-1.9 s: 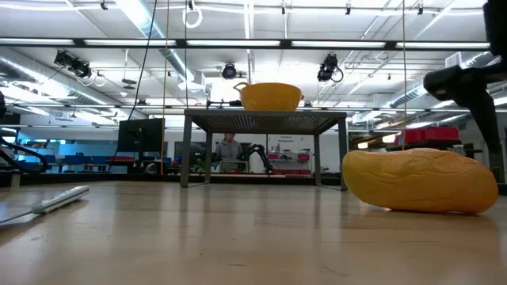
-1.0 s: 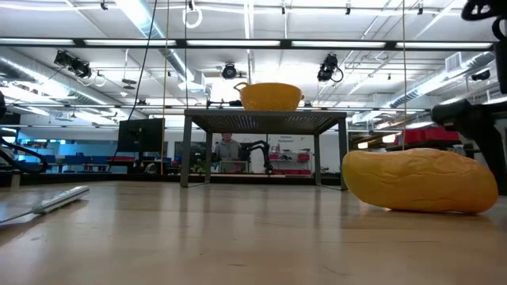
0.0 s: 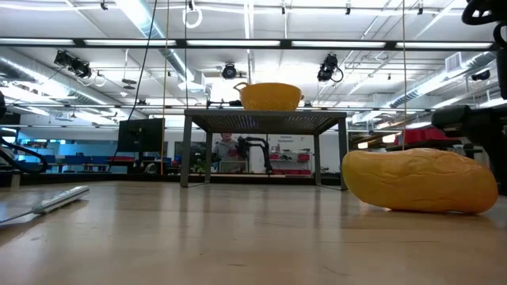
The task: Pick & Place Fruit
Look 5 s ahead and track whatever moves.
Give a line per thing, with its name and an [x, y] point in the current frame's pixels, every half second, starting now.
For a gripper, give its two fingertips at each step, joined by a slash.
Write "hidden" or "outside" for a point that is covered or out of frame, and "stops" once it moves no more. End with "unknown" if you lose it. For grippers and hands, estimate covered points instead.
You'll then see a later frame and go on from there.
yellow round fruit: hidden hidden hidden [505, 157] [430, 112] [386, 88] [348, 66] [342, 48] [356, 21] [355, 16] [350, 31]
robot's right gripper: outside outside outside outside/[495, 175] [455, 126]/[401, 130] [411, 120]/[372, 125] [349, 75]/[330, 82] [338, 55]/[330, 60] [348, 24]/[345, 33] [347, 16]/[345, 27] [341, 33]/[344, 40]

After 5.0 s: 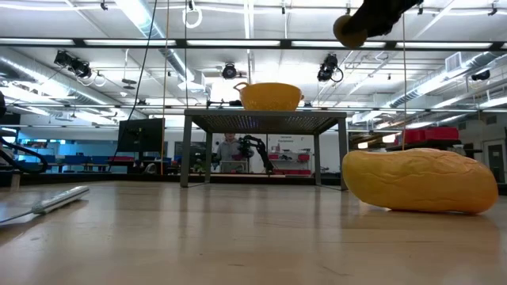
yellow round fruit: [350, 31] [337, 31] [324, 32] [311, 32] [297, 34] [289, 31] [291, 28] [296, 27] [295, 30] [292, 34] [285, 45]
robot's right gripper: [341, 33]/[344, 40] [340, 37]/[344, 44] [314, 19]/[320, 29] [300, 31]/[307, 40] [284, 30]/[292, 39] [276, 30]/[284, 39] [279, 27]/[288, 37] [284, 24]/[294, 34] [285, 19]/[295, 29] [285, 21]/[295, 30] [271, 45]/[281, 54]

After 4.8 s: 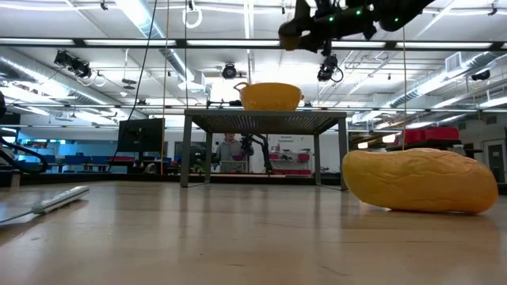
yellow round fruit: [290, 36] [278, 59] [272, 72] [271, 76] hidden hidden hidden hidden hidden hidden hidden
robot's right gripper: [279, 31]/[289, 41] [265, 57]/[276, 66] [259, 72]/[269, 81] [259, 73]/[269, 81] [259, 74]/[270, 84] [257, 74]/[269, 85] [258, 63]/[270, 74] [259, 50]/[270, 62] [249, 26]/[258, 42] [242, 1]/[248, 23] outside

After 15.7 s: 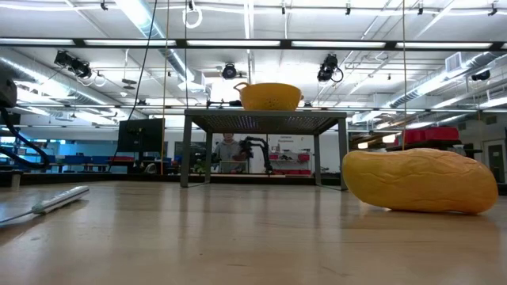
dark round fruit: hidden hidden hidden hidden [80, 4] [116, 1] hidden hidden hidden hidden hidden
robot's left gripper: outside outside outside [8, 24]/outside [99, 21]/outside [141, 6]/outside outside outside outside outside outside

